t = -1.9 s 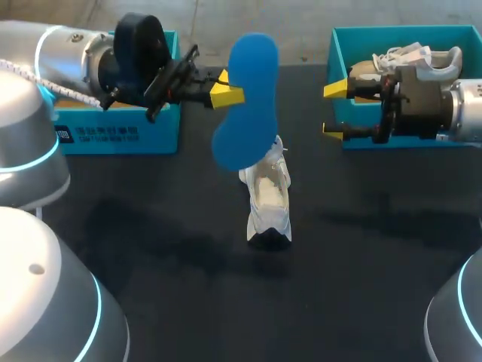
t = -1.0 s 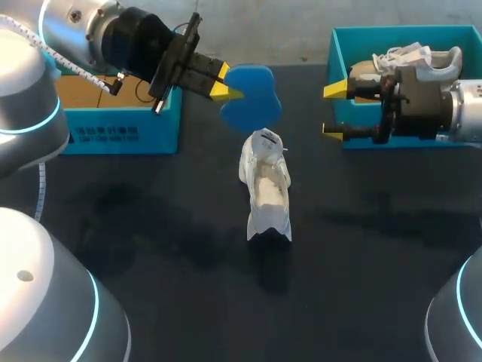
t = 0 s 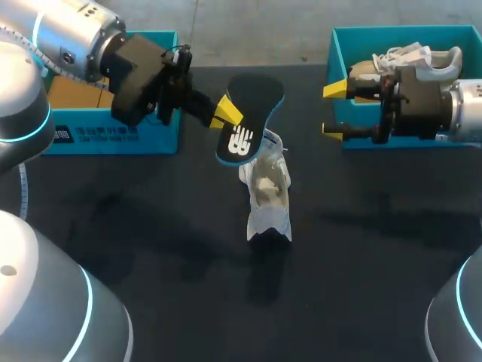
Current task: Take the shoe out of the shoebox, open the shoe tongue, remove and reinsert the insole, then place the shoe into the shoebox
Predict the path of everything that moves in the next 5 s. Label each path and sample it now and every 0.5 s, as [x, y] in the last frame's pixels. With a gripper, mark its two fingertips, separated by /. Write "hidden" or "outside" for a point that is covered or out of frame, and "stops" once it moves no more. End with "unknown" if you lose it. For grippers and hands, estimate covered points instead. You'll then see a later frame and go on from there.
blue and black insole: [251, 115] [252, 122] [253, 128] [254, 133] [254, 138] [253, 134] [252, 129] [254, 126] [256, 128] [259, 129] [262, 130]
robot's left gripper: [239, 122]/[239, 124] [240, 122]/[239, 123] [242, 141]/[242, 142] [244, 157]/[244, 158] [243, 154]/[243, 154] [239, 148]/[239, 148] [242, 139]/[242, 140] [245, 140]/[245, 140] [249, 142]/[249, 142] [254, 142]/[253, 142] [253, 141]/[253, 141]
robot's right gripper: [323, 95]/[323, 127] [323, 95]/[323, 126] [323, 95]/[323, 126] [323, 95]/[323, 126] [323, 95]/[323, 126] [322, 94]/[321, 125] [298, 89]/[299, 122] [282, 97]/[284, 130] [274, 102]/[275, 124] [266, 104]/[267, 118] [263, 109]/[263, 117]

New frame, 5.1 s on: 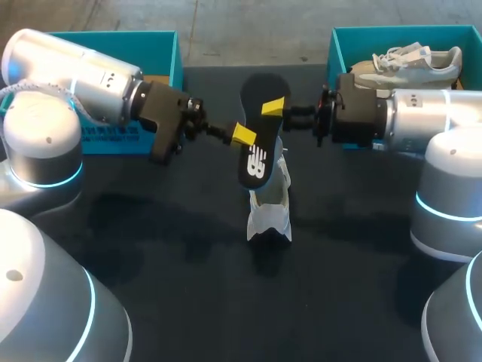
blue and black insole: [262, 129] [263, 123] [268, 125] [267, 131] [265, 137] [264, 143] [258, 149] [254, 148] [253, 149] [253, 150] [260, 147]
robot's left gripper: [254, 140]/[253, 141] [255, 141]/[253, 144] [246, 131]/[238, 148] [245, 126]/[231, 147] [245, 115]/[221, 141] [245, 101]/[209, 124] [258, 89]/[214, 102] [262, 87]/[213, 89] [262, 87]/[213, 88] [266, 83]/[217, 87] [260, 68]/[217, 86]
robot's right gripper: [262, 111]/[262, 116] [263, 113]/[263, 115] [267, 116]/[268, 118] [270, 124]/[270, 126] [267, 130]/[267, 131] [262, 133]/[262, 135] [256, 141]/[257, 142] [252, 139]/[252, 140] [252, 141]/[253, 143] [252, 141]/[252, 142] [259, 137]/[260, 139]

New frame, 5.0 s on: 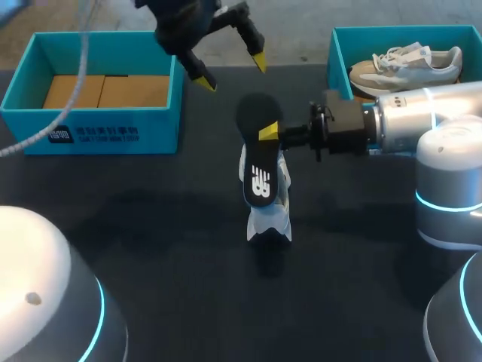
blue and black insole: [260, 147] [268, 148] [273, 148] [276, 146] [277, 142] [274, 137] [264, 139] [254, 143] [251, 144] stops
robot's left gripper: [260, 68]/[217, 86] [251, 61]/[218, 92] [235, 70]/[220, 108] [222, 80]/[224, 120] [222, 86]/[224, 125] [223, 99]/[228, 135] [231, 99]/[236, 132] [241, 103]/[244, 128] [246, 110]/[248, 127] [247, 115]/[248, 125] [246, 118]/[247, 125]
robot's right gripper: [259, 137]/[260, 139] [267, 138]/[268, 139] [272, 138]/[273, 139] [275, 135]/[276, 137] [277, 132]/[277, 134] [274, 126]/[274, 128] [262, 127]/[262, 129] [253, 132]/[253, 134] [250, 134]/[250, 135] stops

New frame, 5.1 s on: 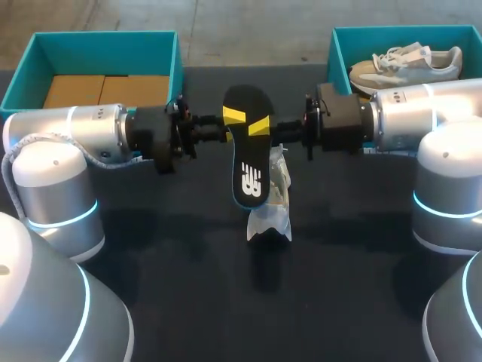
blue and black insole: [249, 143] [251, 142] [250, 148] [243, 154] [237, 158] [237, 158] [237, 158] [237, 158] [236, 159] [230, 163] [229, 166]
robot's left gripper: [245, 119]/[246, 125] [244, 122]/[244, 125] [244, 126]/[244, 129] [237, 133]/[237, 135] [232, 136]/[232, 139] [232, 136]/[232, 139] [232, 136]/[232, 139] [232, 137]/[232, 139] [231, 139]/[231, 141] [224, 153]/[224, 156] [227, 159]/[227, 162]
robot's right gripper: [249, 133]/[249, 134] [249, 132]/[249, 133] [258, 123]/[262, 142] [276, 119]/[283, 154] [285, 121]/[293, 155] [286, 121]/[294, 155] [286, 121]/[294, 155] [286, 121]/[294, 155] [286, 122]/[295, 156] [288, 147]/[301, 175] [291, 168]/[310, 191]

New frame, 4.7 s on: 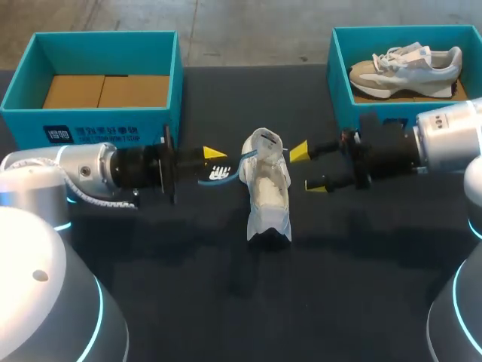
blue and black insole: [228, 165] [230, 167] [234, 166] [242, 169] [246, 171] [249, 171] [251, 172] [254, 174] [257, 176] [261, 178] [265, 179]
robot's left gripper: [225, 157]/[226, 160] [228, 161]/[228, 164] [231, 160]/[231, 163] [238, 166]/[238, 168] [241, 168]/[241, 170] [242, 167]/[242, 169] [246, 169]/[246, 171] [249, 169]/[249, 171] [256, 171]/[256, 173] [256, 175]/[256, 177] [259, 176]/[259, 178]
robot's right gripper: [291, 160]/[305, 185] [289, 167]/[309, 190] [293, 170]/[315, 188] [295, 191]/[319, 199] [295, 190]/[318, 199] [298, 192]/[323, 197] [288, 193]/[313, 196] [286, 199]/[312, 202] stops

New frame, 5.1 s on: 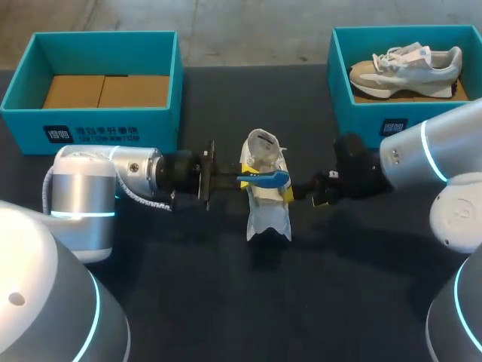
blue and black insole: [266, 179] [267, 183] [267, 184] [267, 186] [268, 189] [268, 188] stops
robot's left gripper: [260, 176]/[260, 178] [262, 181]/[261, 183] [260, 183]/[260, 185] [261, 185]/[261, 187] [263, 183]/[262, 188] [262, 177]/[262, 194] [265, 188]/[265, 191] [265, 188]/[265, 191] [268, 188]/[267, 190] [267, 181]/[266, 193] [269, 192]/[269, 195]

